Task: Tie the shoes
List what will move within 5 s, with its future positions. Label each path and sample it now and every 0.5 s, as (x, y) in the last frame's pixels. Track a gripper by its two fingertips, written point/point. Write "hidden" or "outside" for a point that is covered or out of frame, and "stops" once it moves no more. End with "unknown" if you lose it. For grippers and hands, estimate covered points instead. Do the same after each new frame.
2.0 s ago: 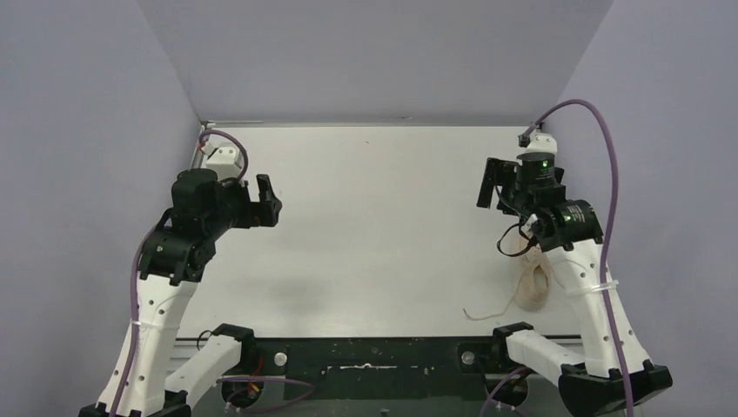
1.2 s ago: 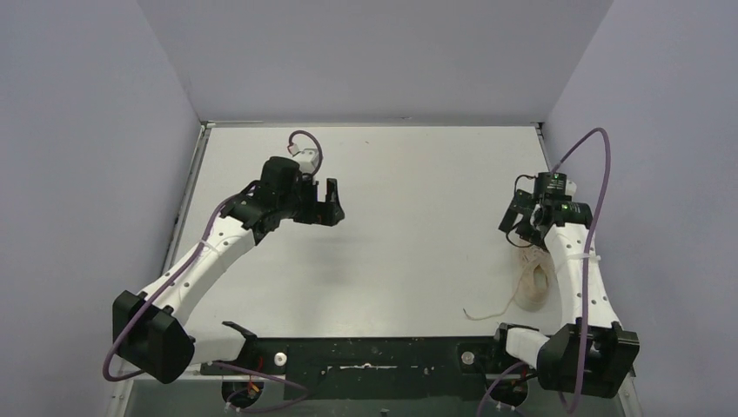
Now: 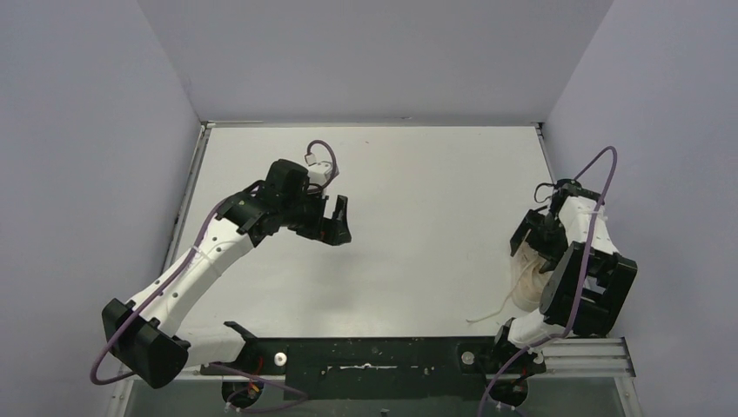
beige lace-up shoe: (529, 268) (529, 268) (527, 264) (448, 251) (405, 245) (397, 244) stops
robot's left gripper: (321, 229)/(350, 238) (329, 224)/(358, 232) (327, 223)/(356, 231) (296, 231)/(327, 227) (296, 245)/(325, 236) (344, 246)/(366, 243) (371, 248)/(378, 249) (383, 255)/(385, 255) (379, 255)/(380, 255) (376, 241)/(376, 241) (374, 243)/(374, 243)
robot's right gripper: (513, 255)/(540, 271) (514, 256)/(535, 270) (509, 264)/(518, 269) (431, 256)/(436, 257) (376, 253)/(382, 255) (403, 231)/(429, 235) (458, 237)/(477, 253) (460, 247)/(475, 263) (462, 256)/(472, 266) (445, 244)/(468, 251) (443, 249)/(457, 235)

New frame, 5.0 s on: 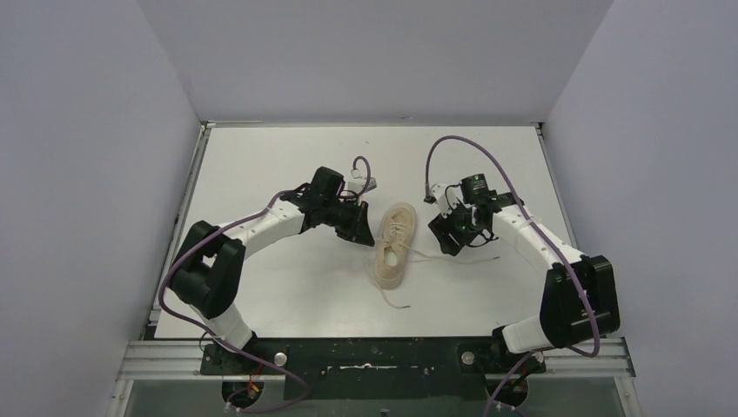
robot's left gripper: (374, 243)/(374, 243) (376, 240)/(377, 240) (380, 235)/(381, 236) (388, 229)/(388, 230) (389, 231)/(390, 233) stops
robot's right gripper: (444, 250)/(456, 237) (434, 272)/(439, 258) (426, 248)/(427, 246) (415, 240)/(416, 239) (412, 235)/(413, 233) (413, 234)/(414, 233) (411, 235)/(412, 234) (416, 233)/(417, 232) (429, 228)/(446, 229) (433, 240)/(449, 259) (438, 257)/(444, 273)

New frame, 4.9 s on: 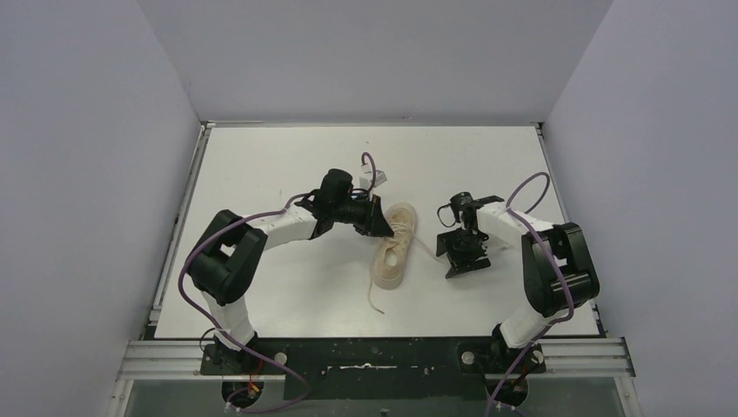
robot's right gripper: (439, 256)/(447, 276) (438, 221)/(440, 223) (370, 175)/(372, 176) (394, 201)/(413, 208) (386, 281)/(407, 274) (363, 310)/(377, 297) (369, 299)/(370, 297) (396, 228)/(398, 228) (388, 203)/(390, 204) (388, 209)/(389, 210) (396, 210)/(398, 210)

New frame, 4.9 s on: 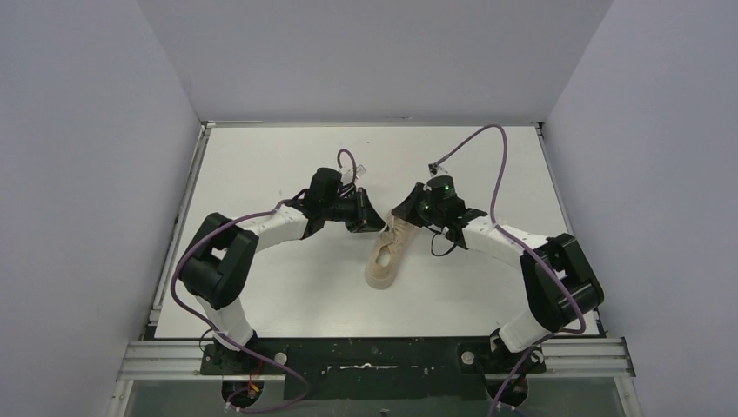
robot's right gripper: (394, 211)/(396, 212) (394, 207)/(395, 208) (391, 211)/(392, 212) (397, 216)/(398, 216) (398, 212)/(399, 213) (392, 215)/(393, 216) (391, 222)/(392, 223) (391, 232)/(392, 233) (390, 229)/(392, 230) (393, 234)/(404, 237) (388, 243)/(395, 244)

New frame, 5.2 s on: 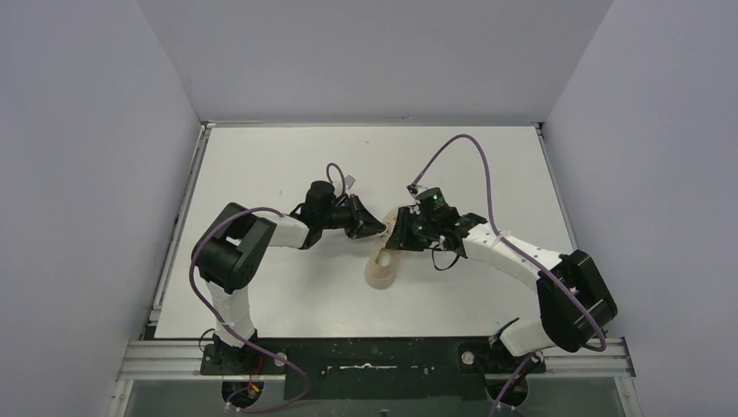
robot's left gripper: (387, 229)/(387, 228) (387, 229)/(387, 228) (374, 236)/(387, 225) (349, 215)/(366, 230) (370, 214)/(376, 240) (364, 237)/(364, 238) (329, 240)/(330, 240) (315, 248)/(316, 247) (314, 255)/(319, 255) (354, 236)/(368, 251) (374, 240)/(380, 249)
robot's right gripper: (387, 246)/(394, 246) (388, 248)/(391, 249) (410, 259)/(412, 259) (424, 262)/(426, 263) (433, 256)/(435, 256) (442, 258)/(444, 259) (481, 261)/(483, 262) (512, 258)/(514, 259) (508, 247)/(510, 248) (489, 238)/(492, 239) (478, 233)/(480, 234)

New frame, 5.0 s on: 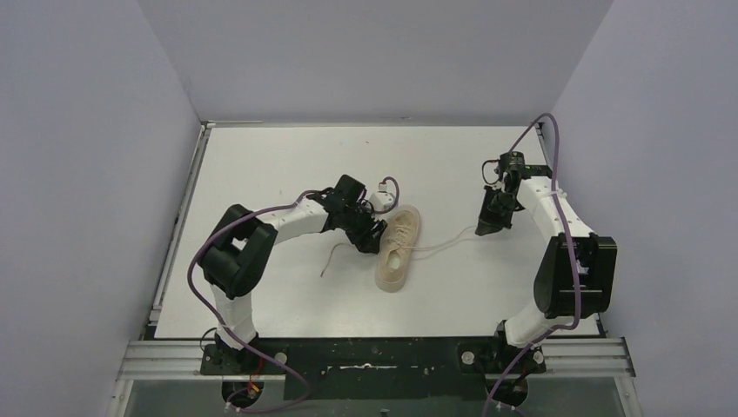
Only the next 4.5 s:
robot's left gripper: (372, 240)/(378, 250) (381, 238)/(385, 244) (381, 230)/(381, 231) (393, 228)/(394, 228) (397, 241)/(397, 242) (395, 239)/(396, 239) (396, 233)/(396, 234) (399, 227)/(399, 227) (394, 224)/(395, 225) (397, 220)/(397, 220)
robot's right gripper: (478, 233)/(480, 233) (476, 233)/(478, 234) (472, 220)/(474, 221) (389, 172)/(391, 173) (346, 218)/(348, 219) (372, 195)/(390, 207) (404, 230)/(424, 220) (375, 263)/(379, 242) (358, 253)/(357, 234) (363, 250)/(359, 230)

